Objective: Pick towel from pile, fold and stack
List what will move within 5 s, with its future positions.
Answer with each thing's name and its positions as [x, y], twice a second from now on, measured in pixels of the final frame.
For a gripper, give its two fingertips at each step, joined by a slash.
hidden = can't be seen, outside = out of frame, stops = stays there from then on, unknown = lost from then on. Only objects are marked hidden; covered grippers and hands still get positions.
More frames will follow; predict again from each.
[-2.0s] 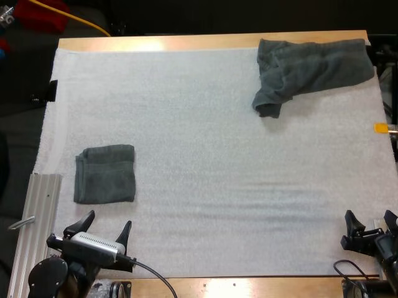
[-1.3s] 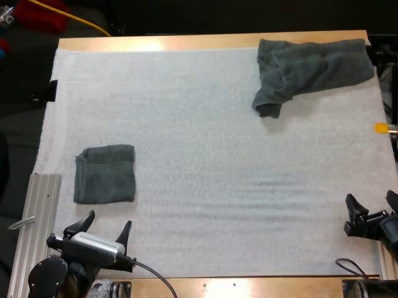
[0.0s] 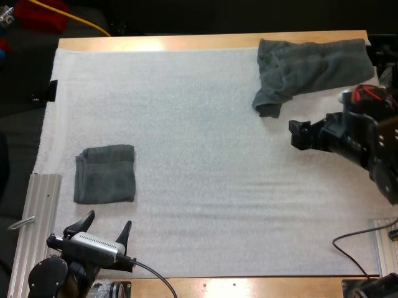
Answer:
dark grey towel: [321, 68] [321, 68] [321, 68] [321, 68] [321, 68] [321, 68] [318, 68] [309, 66] [301, 75] [294, 90] [252, 122]
robot's right gripper: [294, 125]/[329, 108] [281, 95]/[315, 83] [276, 79]/[309, 71] [273, 76]/[305, 69] [284, 80]/[314, 77] [286, 85]/[305, 83] [293, 82]/[294, 82] [302, 52]/[303, 52] [314, 37]/[314, 37] [305, 50]/[306, 50] [250, 86]/[251, 85]

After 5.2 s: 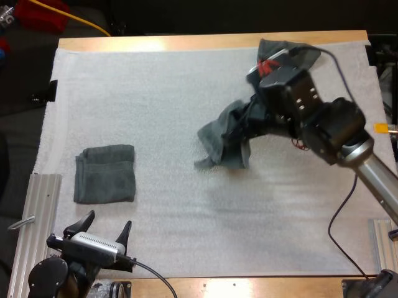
dark grey towel: [226, 139] [215, 174] [227, 174] [231, 170] stops
robot's left gripper: [96, 216]/[129, 223] [96, 216]/[129, 223] [96, 216]/[129, 223] [96, 216]/[129, 223] [98, 216]/[130, 223] [114, 217]/[142, 228] [128, 214]/[152, 219] [146, 220]/[166, 222] [157, 223]/[180, 232] stops
robot's right gripper: [235, 106]/[236, 105] [211, 140]/[212, 139] [237, 149]/[239, 147] [272, 141]/[291, 124] [274, 157]/[300, 137] [277, 150]/[307, 132] [289, 156]/[322, 138] [291, 156]/[324, 139] [280, 174]/[311, 159] [291, 177]/[320, 172] [277, 171]/[302, 172]

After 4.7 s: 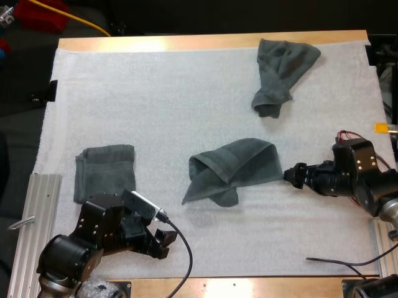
dark grey towel: [231, 170] [231, 170] [231, 170] [231, 170] [231, 170] [233, 173] [236, 177] stops
robot's left gripper: [155, 221]/[179, 231] [155, 221]/[179, 231] [155, 221]/[179, 231] [155, 221]/[179, 231] [155, 221]/[179, 231] [155, 219]/[179, 231] [161, 207]/[183, 224] [169, 200]/[187, 223] [187, 190]/[200, 215] [189, 187]/[202, 211] [194, 199]/[196, 202]
robot's right gripper: [287, 177]/[313, 174] [274, 170]/[297, 173] [267, 169]/[288, 174] [266, 167]/[285, 173] [274, 170]/[282, 173] [284, 181]/[285, 181] [290, 188]/[290, 188] stops

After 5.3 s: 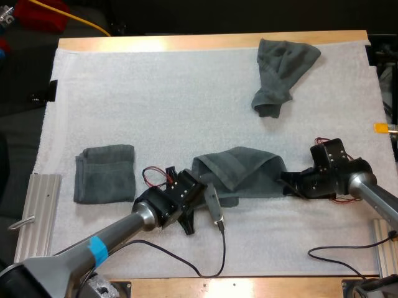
dark grey towel: [236, 177] [238, 170] [239, 160] [237, 163] [233, 177] [232, 203] [232, 230] [229, 234] [227, 223] [226, 219] [225, 211]
robot's left gripper: [193, 194]/[194, 194] [200, 165]/[201, 166] [196, 147]/[197, 148] [175, 143]/[176, 144] [164, 161]/[165, 162] [179, 193]/[180, 194] [177, 227]/[178, 228] [172, 219]/[173, 220] [172, 198]/[173, 199] [179, 195]/[180, 196] [181, 174]/[181, 175]
robot's right gripper: [289, 188]/[289, 188] [290, 167]/[290, 167] [297, 132]/[297, 131] [304, 140]/[304, 140] [311, 141]/[311, 140] [306, 176]/[306, 176] [301, 209]/[302, 208] [300, 218]/[301, 218] [289, 198]/[289, 197] [282, 180]/[282, 180] [276, 167]/[277, 167]

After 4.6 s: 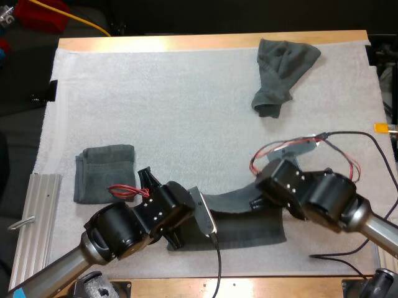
dark grey towel: [226, 218] [225, 210] [225, 204] [225, 200] [225, 197] [223, 193] stops
robot's left gripper: [179, 194]/[180, 195] [179, 172]/[180, 173] [180, 159]/[181, 159] [180, 155]/[181, 155] [181, 151]/[182, 152] [158, 125]/[179, 142] [149, 129]/[171, 144] [143, 153]/[172, 161] [138, 183]/[167, 185] [130, 218]/[159, 220] [126, 236]/[154, 238]
robot's right gripper: [280, 176]/[281, 175] [277, 165]/[277, 164] [271, 156]/[271, 156] [269, 147]/[269, 147] [271, 138]/[272, 138] [255, 130]/[278, 131] [256, 136]/[282, 130] [274, 150]/[301, 138] [283, 168]/[310, 154] [281, 199]/[309, 183] [297, 234]/[326, 223]

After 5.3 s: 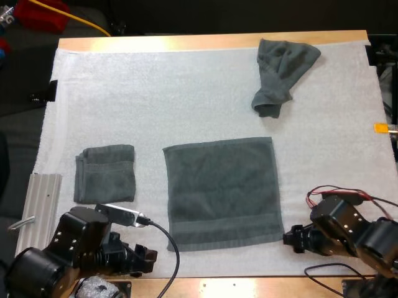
robot's left gripper: [131, 248]/[158, 249] [133, 251]/[159, 252] [134, 251]/[160, 252] [134, 251]/[160, 252] [134, 251]/[160, 252] [135, 248]/[161, 250] [154, 250]/[176, 249] [167, 242]/[188, 238] [169, 243]/[191, 238] [176, 247]/[198, 242] [183, 246]/[191, 244]
robot's right gripper: [288, 238]/[315, 228] [274, 243]/[298, 241] [269, 234]/[289, 238] [265, 226]/[284, 231] [267, 227]/[282, 232] [274, 231]/[280, 232] stops

